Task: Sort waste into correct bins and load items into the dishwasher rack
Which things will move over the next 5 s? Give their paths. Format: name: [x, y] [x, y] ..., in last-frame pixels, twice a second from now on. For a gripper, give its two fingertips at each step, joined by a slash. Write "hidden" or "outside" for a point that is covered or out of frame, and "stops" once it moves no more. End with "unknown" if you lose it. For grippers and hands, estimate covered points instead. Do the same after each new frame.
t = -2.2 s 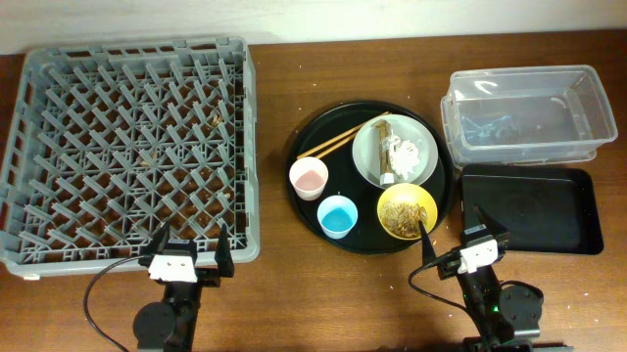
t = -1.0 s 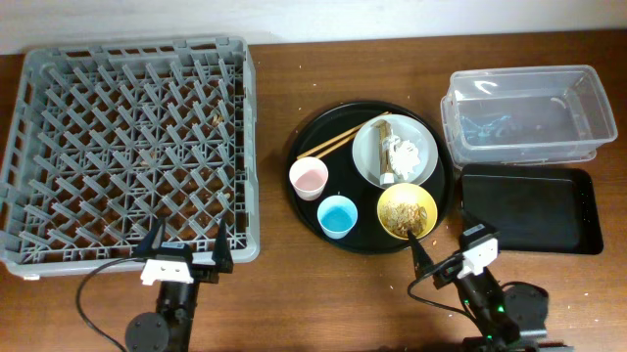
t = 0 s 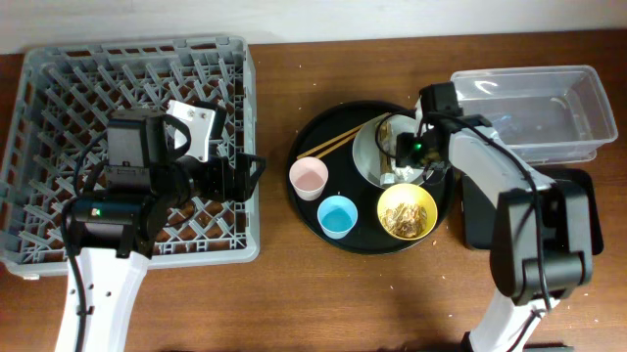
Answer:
crumpled white napkin: [403, 156] [422, 127] [481, 134] [501, 134] stops
gold wrapper: [385, 154] [386, 154] [386, 154] hidden hidden [483, 114] [485, 113] stops
yellow bowl: [407, 211] [407, 211] [407, 211] [407, 211] [407, 211] [407, 211] [407, 212] [407, 213] [441, 201] [479, 190] [501, 187]
food scraps: [404, 219] [404, 219] [404, 219] [404, 219] [404, 219] [404, 219] [404, 220] [404, 221] [442, 209] [492, 207] [509, 213]
robot's right gripper: [397, 156]/[419, 158] [420, 145]/[420, 145] [475, 109]/[505, 119] [375, 168]/[397, 167] [462, 107]/[462, 107] [482, 110]/[504, 123] [384, 214]/[405, 214] [376, 221]/[383, 220] [395, 189]/[396, 189] [485, 170]/[485, 171] [523, 175]/[523, 175]

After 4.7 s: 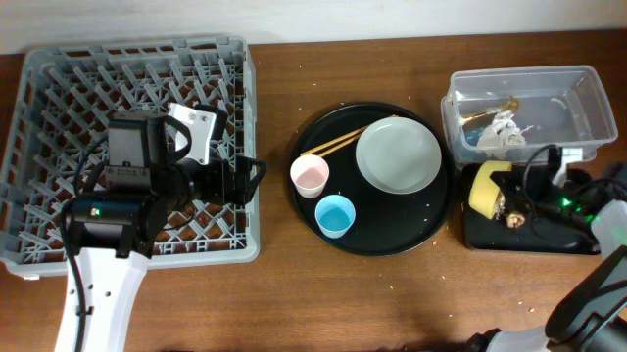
yellow bowl: [490, 189] [509, 186] [500, 193] [485, 201] [423, 215] [394, 221] stops
blue cup: [335, 216] [335, 216] [335, 216] [335, 216] [335, 216] [335, 216] [332, 190] [305, 167] [266, 158] [229, 151] [169, 169]
robot's left gripper: [218, 157]/[265, 166] [218, 157]/[265, 166] [218, 156]/[265, 165] [218, 155]/[265, 164] [214, 149]/[262, 158] [213, 153]/[261, 162] [216, 148]/[255, 149] [247, 148]/[248, 155] [289, 164]/[287, 176] [287, 157]/[287, 170] [126, 200]/[153, 179]
robot's right gripper: [492, 175]/[492, 175] [520, 178]/[520, 178] [518, 183]/[518, 183] [505, 190]/[505, 190] [371, 216]/[372, 216] [345, 200]/[365, 196] [352, 218]/[353, 218] [322, 143]/[322, 143] [302, 151]/[302, 150] [304, 155]/[306, 147] [359, 159]/[377, 158]

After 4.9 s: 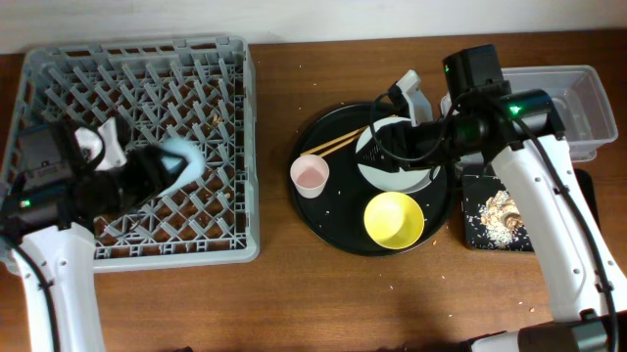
blue cup: [176, 164] [140, 185] [112, 202] stops
pink cup: [310, 176] [310, 176] [312, 173] [324, 158] [330, 151] [337, 151] [194, 178] [168, 203] [170, 207] stops
robot's left gripper: [171, 171]/[192, 155] [96, 216]/[124, 194] [125, 161]/[159, 134] [218, 119]/[232, 115] [324, 143]/[321, 152] [332, 148]/[331, 156] [138, 182]/[172, 172] [139, 206]/[189, 191] [196, 130]/[243, 131] [298, 155]/[334, 175] [334, 127]/[346, 140]
robot's right gripper: [358, 158]/[375, 157] [360, 160]/[379, 159] [316, 166]/[337, 160] [345, 148]/[345, 148] [334, 141]/[333, 141] [333, 142]/[333, 141] [380, 148]/[396, 147] [384, 156]/[403, 155] [363, 216]/[379, 213] [414, 150]/[438, 154] [427, 149]/[474, 162]

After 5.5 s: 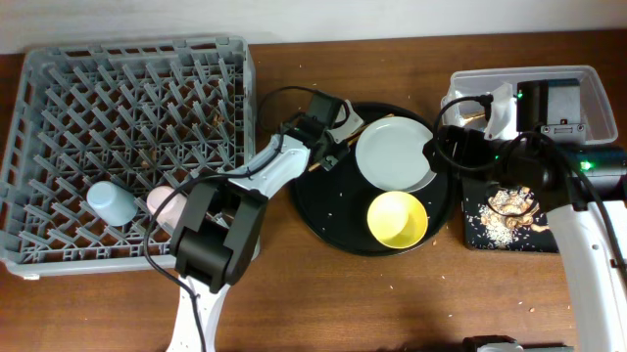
yellow bowl: [397, 220] [416, 213] [416, 213] [416, 213] [416, 213] [418, 211] [421, 208] [423, 205] [279, 160] [136, 127] [132, 144]
wooden chopstick: [347, 139] [332, 127] [234, 128] stops
wooden chopstick: [351, 143] [341, 151] [341, 151] [295, 126] [248, 101] [237, 104] [235, 114] [233, 124] stops
robot's left gripper: [336, 140]/[340, 144] [326, 135]/[328, 137] [231, 142]/[236, 142] [324, 162]/[339, 172] [292, 123]/[292, 123] [245, 126]/[262, 125] [387, 207]/[402, 213] [394, 195]/[412, 202] [286, 95]/[286, 95] [65, 139]/[65, 139] [123, 143]/[145, 147]
robot's right gripper: [426, 149]/[473, 162] [426, 151]/[473, 163] [426, 151]/[473, 163] [426, 151]/[473, 163] [426, 151]/[473, 163] [426, 151]/[473, 164] [426, 151]/[473, 164] [493, 146]/[537, 174] [493, 148]/[536, 176] stops

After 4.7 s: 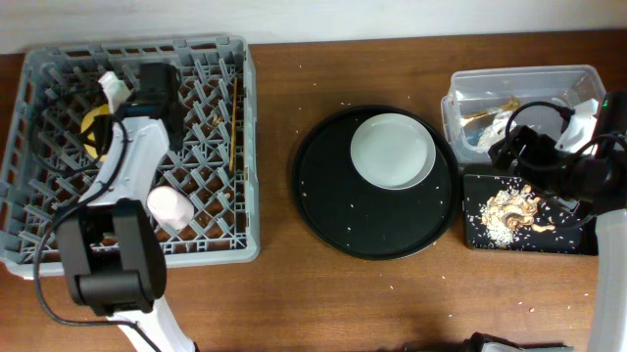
yellow bowl: [99, 132] [143, 149] [144, 149] [145, 149] stops
pale grey plate: [393, 151] [390, 151] [376, 152] [373, 153] hidden [198, 130] stops
robot's left gripper: [85, 139]/[85, 139] [197, 121]/[234, 121] [355, 163]/[375, 168] [329, 153]/[334, 154] [150, 75]/[150, 75] [148, 109]/[181, 118] [107, 146]/[185, 140] [109, 170]/[186, 165] [109, 170]/[187, 165] [115, 113]/[190, 109] [155, 223]/[209, 218]
robot's right gripper: [491, 151]/[534, 179] [489, 155]/[533, 184] [488, 161]/[531, 190] [487, 161]/[531, 191] [487, 162]/[531, 191] [487, 162]/[531, 191] [394, 177]/[436, 160] [416, 246]/[460, 205] [408, 230]/[455, 205] stops

